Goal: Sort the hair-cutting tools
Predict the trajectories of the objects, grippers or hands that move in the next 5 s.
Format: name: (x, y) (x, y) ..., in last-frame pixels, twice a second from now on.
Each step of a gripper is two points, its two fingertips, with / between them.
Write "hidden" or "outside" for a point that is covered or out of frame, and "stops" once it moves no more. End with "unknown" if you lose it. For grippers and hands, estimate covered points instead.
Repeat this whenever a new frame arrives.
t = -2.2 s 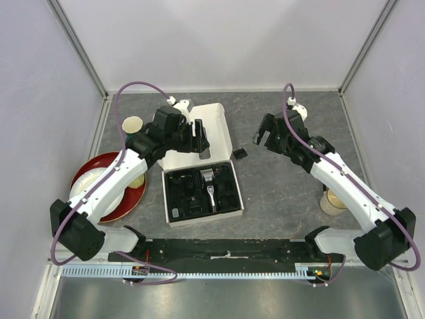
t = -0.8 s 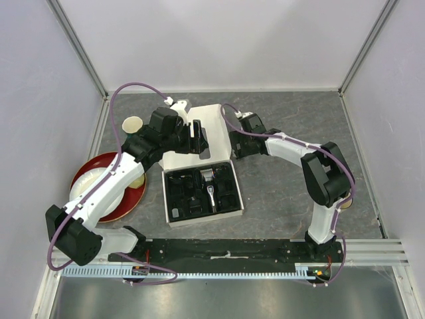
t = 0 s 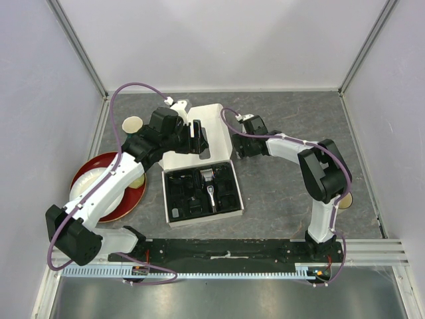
small black comb attachment: (242, 154) (243, 152) (248, 153) (252, 149) (256, 144) (259, 138) (260, 137) (259, 138) (246, 140) (219, 147) (219, 159)
robot's left gripper: (191, 144)/(208, 145) (191, 144)/(208, 145) (192, 144)/(208, 145) (198, 144)/(213, 146) (234, 157)/(245, 163) (254, 150)/(266, 158) (259, 140)/(266, 144) (265, 138)/(265, 138) (250, 139)/(250, 139) (221, 149)/(221, 149) (223, 162)/(223, 162)
robot's right gripper: (239, 155)/(256, 150) (239, 153)/(253, 148) (243, 151)/(253, 149) (256, 144)/(267, 145) (257, 139)/(265, 145) (259, 131)/(265, 139) (259, 131)/(264, 140) (260, 130)/(265, 139) (263, 128)/(275, 142) (265, 148)/(281, 158) (263, 165)/(279, 174)

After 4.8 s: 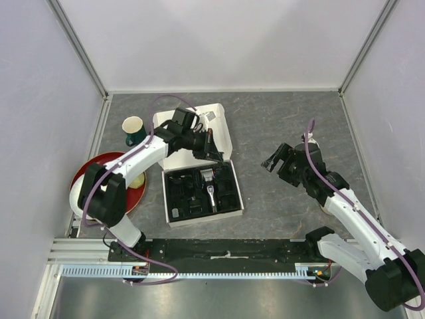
small black comb attachment: (218, 158) (221, 163) (221, 167) (222, 170) stops
robot's left gripper: (222, 160)/(222, 160) (224, 165)/(224, 165) (223, 170)/(223, 170) (224, 172)/(224, 172) (219, 175)/(224, 174) (215, 171)/(219, 170) (218, 170)/(220, 170) (220, 171)/(222, 171) (199, 154)/(208, 153) (152, 178)/(162, 174) (149, 195)/(158, 191)
robot's right gripper: (263, 164)/(280, 174) (262, 165)/(279, 175) (262, 166)/(279, 176) (262, 167)/(279, 177) (262, 167)/(278, 177) (262, 167)/(278, 177) (262, 168)/(278, 177) (262, 169)/(278, 178) (262, 170)/(278, 178) (258, 175)/(274, 181) (247, 175)/(262, 180)

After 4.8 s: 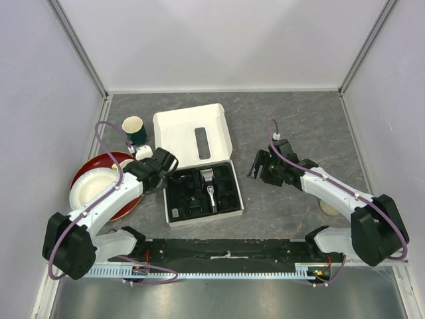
white hair clipper box: (199, 164) (202, 163) (218, 154) (230, 149) (233, 148) (233, 148) (233, 148) (233, 148) (234, 149) (234, 153) (234, 158)
small black comb attachment: (223, 172) (228, 169) (241, 162) (254, 160) stops
robot's left gripper: (147, 190)/(156, 186) (160, 198)/(169, 195) (178, 187)/(187, 184) (186, 170)/(195, 168) (181, 159)/(192, 156) (181, 124)/(190, 120) (193, 127)/(200, 125) (199, 127)/(205, 125) (197, 123)/(203, 120) (197, 134)/(202, 132) (192, 139)/(198, 136)
robot's right gripper: (249, 175)/(264, 180) (242, 175)/(256, 180) (244, 173)/(258, 178) (250, 173)/(266, 178) (255, 159)/(275, 166) (283, 140)/(296, 149) (273, 142)/(286, 149) (268, 131)/(281, 138) (272, 127)/(285, 135) (274, 132)/(288, 139) (273, 148)/(286, 155)

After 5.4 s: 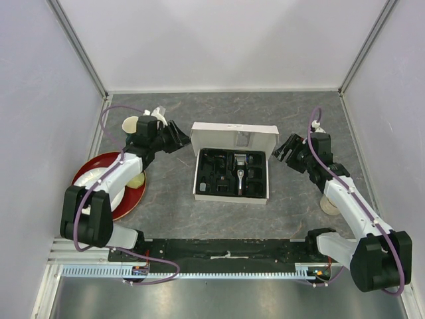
white hair clipper box: (234, 162) (234, 162) (234, 162) (234, 162) (234, 164) (233, 167) (233, 171) (233, 174) (232, 176) stops
robot's left gripper: (187, 143)/(192, 140) (192, 151)/(196, 149) (191, 153)/(195, 151) (185, 155)/(190, 152) (190, 147)/(195, 145) (192, 149)/(197, 147) (190, 154)/(195, 152) (186, 140)/(194, 137) (197, 153)/(202, 150) (192, 165)/(199, 162) (194, 187)/(199, 185)
robot's right gripper: (273, 153)/(286, 161) (269, 157)/(281, 164) (272, 164)/(285, 171) (278, 152)/(289, 160) (272, 145)/(283, 153) (271, 150)/(282, 158) (277, 157)/(288, 165) (267, 138)/(280, 146) (256, 166)/(270, 172) (258, 170)/(274, 177) (255, 191)/(271, 195)

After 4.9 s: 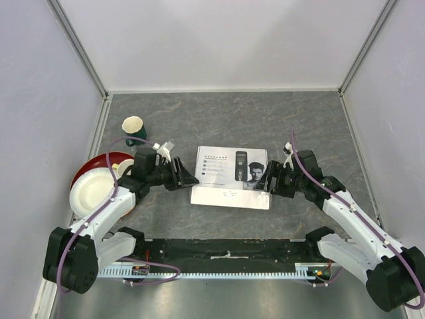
white hair clipper box: (231, 177) (233, 182) (234, 183) (232, 185) stops
robot's left gripper: (192, 184)/(198, 181) (196, 196)/(201, 195) (196, 198)/(201, 197) (196, 203)/(203, 201) (190, 205)/(201, 203) (194, 212)/(204, 210) (196, 213)/(202, 212) (196, 213)/(201, 211) (196, 213)/(201, 211) (195, 211)/(200, 210) (191, 208)/(199, 207)
robot's right gripper: (254, 188)/(270, 192) (257, 201)/(272, 205) (257, 201)/(271, 207) (259, 204)/(273, 209) (259, 203)/(273, 208) (259, 204)/(273, 208) (260, 205)/(271, 209) (260, 205)/(271, 209) (261, 206)/(272, 209) (264, 210)/(270, 212) (262, 202)/(277, 207)

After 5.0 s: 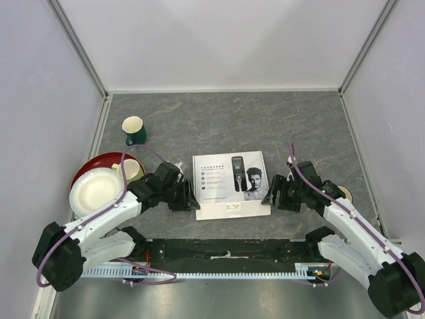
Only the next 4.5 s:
white hair clipper box: (231, 185) (231, 185) (229, 183) (227, 181) (226, 181) (226, 182) (227, 181) (228, 177) stops
robot's left gripper: (192, 209)/(199, 207) (198, 176)/(208, 174) (215, 144)/(225, 141) (219, 150)/(227, 148) (212, 152)/(217, 150) (201, 160)/(207, 158) (202, 161)/(208, 158) (209, 160)/(213, 158) (204, 163)/(209, 160) (197, 173)/(202, 171)
robot's right gripper: (262, 203)/(277, 207) (261, 193)/(264, 193) (251, 207)/(253, 207) (253, 205)/(256, 205) (253, 198)/(255, 199) (261, 184)/(263, 184) (265, 179)/(267, 180) (261, 172)/(262, 173) (274, 166)/(277, 167) (267, 197)/(269, 198)

